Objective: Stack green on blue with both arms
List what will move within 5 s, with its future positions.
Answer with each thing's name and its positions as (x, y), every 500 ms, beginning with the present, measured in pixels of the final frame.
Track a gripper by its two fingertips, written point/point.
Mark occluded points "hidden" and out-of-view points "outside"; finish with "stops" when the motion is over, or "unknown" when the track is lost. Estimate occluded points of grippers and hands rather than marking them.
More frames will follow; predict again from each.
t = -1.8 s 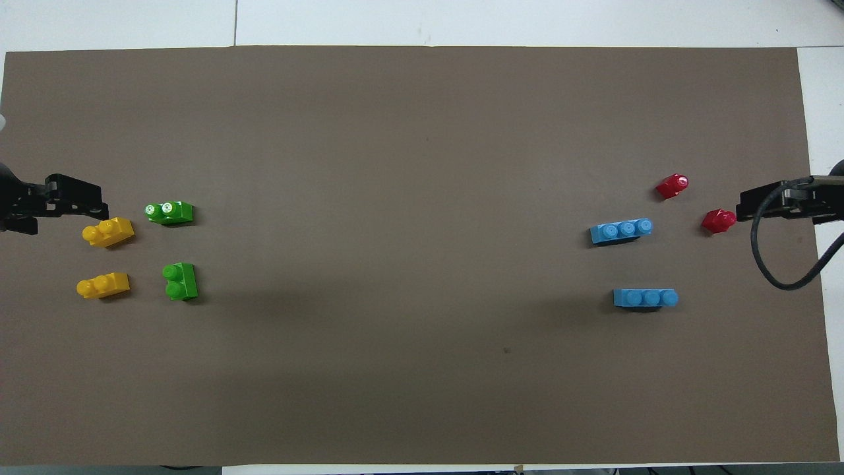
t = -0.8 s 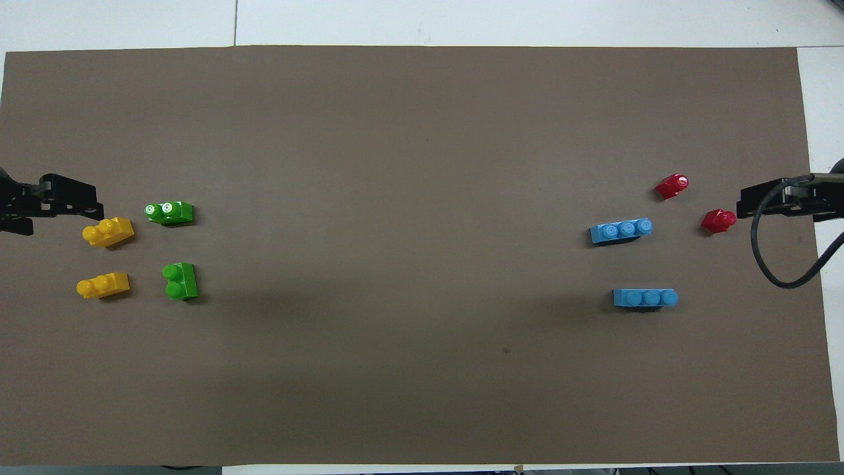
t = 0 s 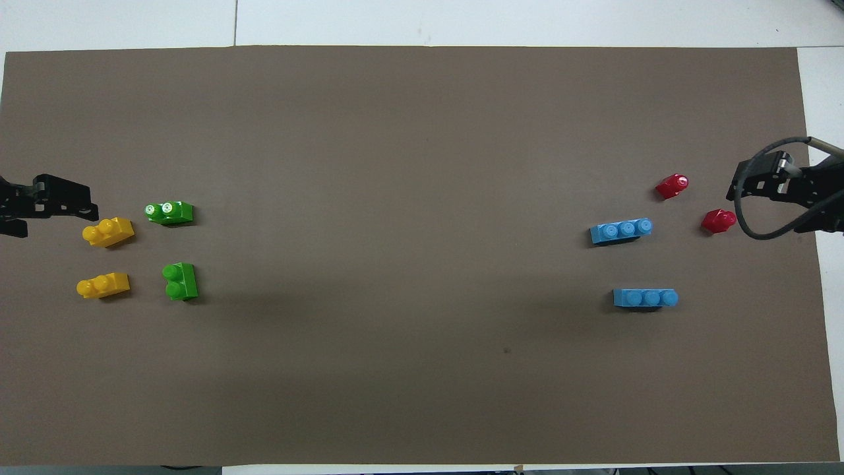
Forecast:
long blue toy brick: (621, 231) (621, 231) (621, 231) (621, 231) (621, 231) (621, 231) (621, 231) (621, 231) (621, 230) (618, 218) (613, 211)
robot's left gripper: (72, 215)/(5, 234) (99, 227)/(37, 243) (109, 229)/(48, 246) (116, 235)/(57, 250) (135, 246)/(80, 260) (154, 260)/(102, 274) (183, 264)/(134, 276) (196, 268)/(148, 273) (199, 276)/(156, 280) (195, 279)/(165, 282) (179, 271)/(162, 274)
robot's right gripper: (775, 229)/(721, 186) (739, 234)/(707, 185) (699, 231)/(683, 181) (671, 233)/(661, 187) (657, 239)/(647, 195) (652, 241)/(642, 198) (647, 244)/(637, 202) (640, 245)/(632, 207) (636, 238)/(630, 214) (635, 231)/(631, 215) (595, 201)/(592, 183)

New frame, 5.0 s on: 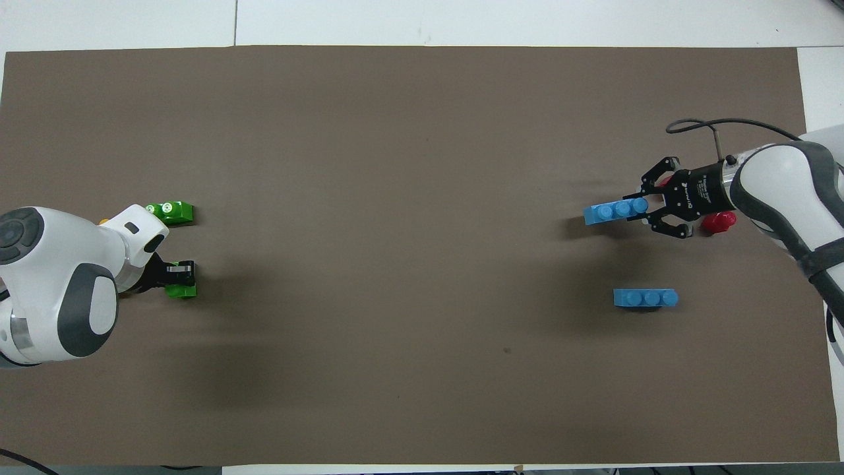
green toy brick: (179, 281) (149, 262) (165, 256) (205, 237) (261, 212) (321, 212) (383, 229) (391, 236) (397, 242) stops
long blue toy brick: (616, 211) (481, 204) (438, 224) (415, 241) (406, 248) stops
robot's left gripper: (180, 271)/(162, 274) (157, 251)/(138, 258) (169, 244)/(153, 257) (201, 230)/(192, 249) (258, 198)/(262, 217) (331, 201)/(336, 219) (383, 222)/(387, 239) (389, 227)/(393, 244) (397, 235)/(401, 252) stops
robot's right gripper: (597, 202)/(593, 184) (488, 210)/(485, 191) (458, 233)/(456, 214) (424, 254)/(423, 236) stops

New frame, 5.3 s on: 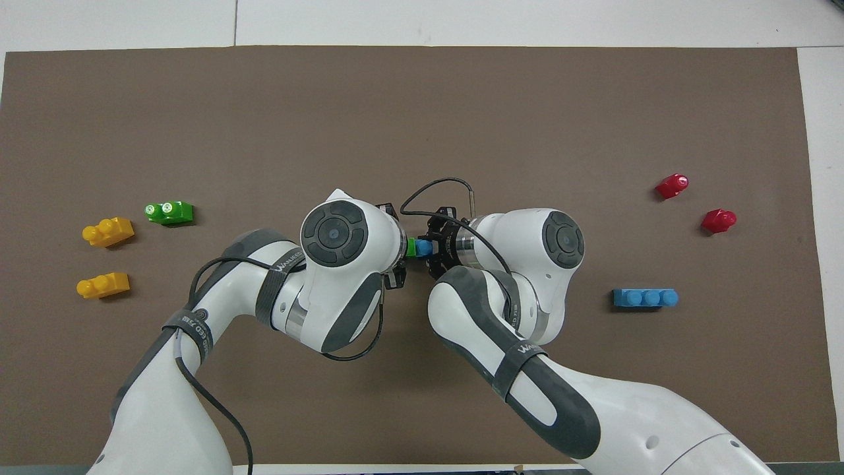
robot's left gripper: (397, 238)/(399, 256) (344, 202)/(356, 250) (280, 203)/(275, 258) (168, 195)/(147, 252) (99, 183)/(62, 238) (87, 213)/(21, 239) (103, 227)/(35, 246) (122, 228)/(54, 244) (124, 227)/(57, 243) (119, 214)/(51, 228) (118, 213)/(49, 224)
robot's right gripper: (422, 256)/(422, 239) (428, 262)/(428, 224) (452, 246)/(455, 198) (509, 222)/(506, 169) (590, 203)/(556, 161) (689, 200)/(633, 180) (744, 207)/(679, 196) (762, 205)/(693, 195) (766, 204)/(697, 195) (777, 201)/(707, 195) (779, 200)/(709, 195)

